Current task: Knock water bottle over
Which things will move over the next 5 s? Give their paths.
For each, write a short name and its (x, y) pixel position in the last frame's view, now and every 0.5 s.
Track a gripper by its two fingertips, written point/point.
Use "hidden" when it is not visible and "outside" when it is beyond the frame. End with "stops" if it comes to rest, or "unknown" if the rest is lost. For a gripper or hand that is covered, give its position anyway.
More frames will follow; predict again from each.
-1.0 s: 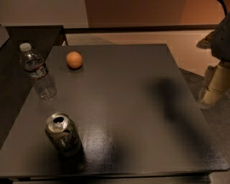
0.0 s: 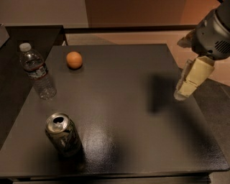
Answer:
robot gripper: (178, 97)/(178, 43) (155, 89)/(160, 39) (135, 82)/(145, 34) (108, 80)/(121, 35) (93, 80)/(107, 36) (65, 86)/(75, 43) (47, 87)/(55, 44) (33, 86)/(41, 43) (21, 84)/(31, 42) (22, 84)/(31, 45) (29, 83)/(37, 52)

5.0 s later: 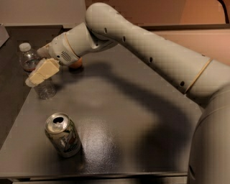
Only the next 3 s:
clear plastic water bottle: (38, 73) (40, 70) (46, 65) (67, 64) (93, 69) (109, 71) (118, 74)
robot gripper: (29, 83)/(37, 52) (33, 74)/(40, 55) (39, 67)/(45, 51) (60, 66)/(65, 50) (86, 70)/(89, 55) (104, 74)/(106, 59) (115, 79)/(115, 63)

